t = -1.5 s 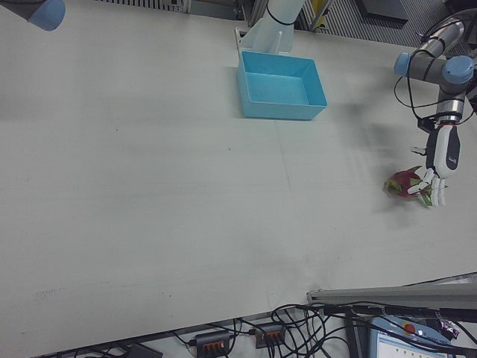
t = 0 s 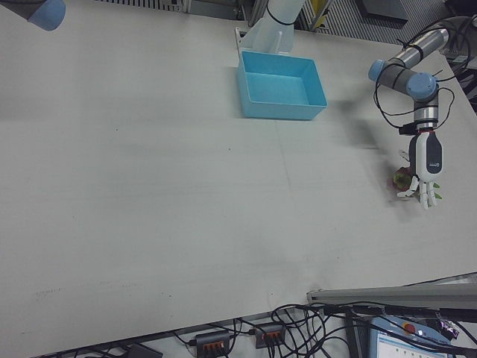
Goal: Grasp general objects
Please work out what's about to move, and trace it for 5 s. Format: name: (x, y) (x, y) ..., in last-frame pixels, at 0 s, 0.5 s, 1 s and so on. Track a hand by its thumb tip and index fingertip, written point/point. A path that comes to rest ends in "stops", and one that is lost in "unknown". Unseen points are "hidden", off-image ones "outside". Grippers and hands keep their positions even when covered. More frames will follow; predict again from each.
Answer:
red dragon fruit: (412, 181) (412, 183) (411, 183) (411, 183) (412, 182) (412, 182) (413, 181) (415, 180) (405, 163) (381, 131) (357, 98)
white robot hand: (400, 152)/(397, 195) (401, 155)/(399, 195) (401, 156)/(399, 196) (402, 156)/(399, 196) (402, 157)/(400, 196) (402, 157)/(400, 196) (404, 157)/(402, 192) (406, 157)/(404, 188) (399, 142)/(396, 166) (381, 113)/(376, 126) (364, 83)/(357, 87)

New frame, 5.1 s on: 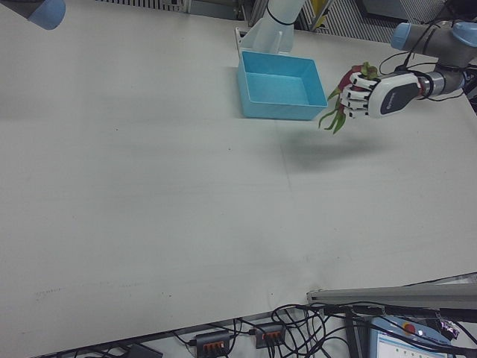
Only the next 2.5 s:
red dragon fruit: (351, 90) (334, 74) (318, 58) (309, 48) (306, 55) (302, 68)
white robot hand: (359, 75)/(352, 77) (342, 57)/(334, 58) (325, 40)/(317, 39) (315, 30)/(307, 29) (325, 43)/(315, 54) (343, 67)/(332, 96)

